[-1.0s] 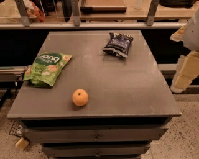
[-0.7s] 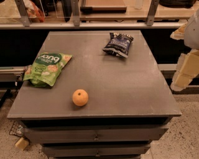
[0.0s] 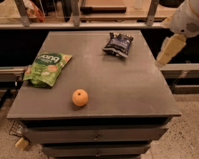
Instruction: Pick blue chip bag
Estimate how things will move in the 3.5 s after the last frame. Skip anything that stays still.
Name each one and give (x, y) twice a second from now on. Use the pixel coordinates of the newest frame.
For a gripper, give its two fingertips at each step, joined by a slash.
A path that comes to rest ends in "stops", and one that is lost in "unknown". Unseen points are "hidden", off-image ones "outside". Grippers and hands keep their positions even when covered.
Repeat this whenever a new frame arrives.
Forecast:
blue chip bag: (118, 45) (118, 45) (118, 45) (118, 45) (118, 45) (117, 43) (120, 39) (122, 35)
robot gripper: (158, 65)/(161, 25) (145, 56)/(154, 27) (132, 53)/(146, 34) (125, 50)/(142, 33) (121, 49)/(135, 37) (120, 48)/(127, 42) (123, 42)/(127, 38) (125, 37)/(129, 34)

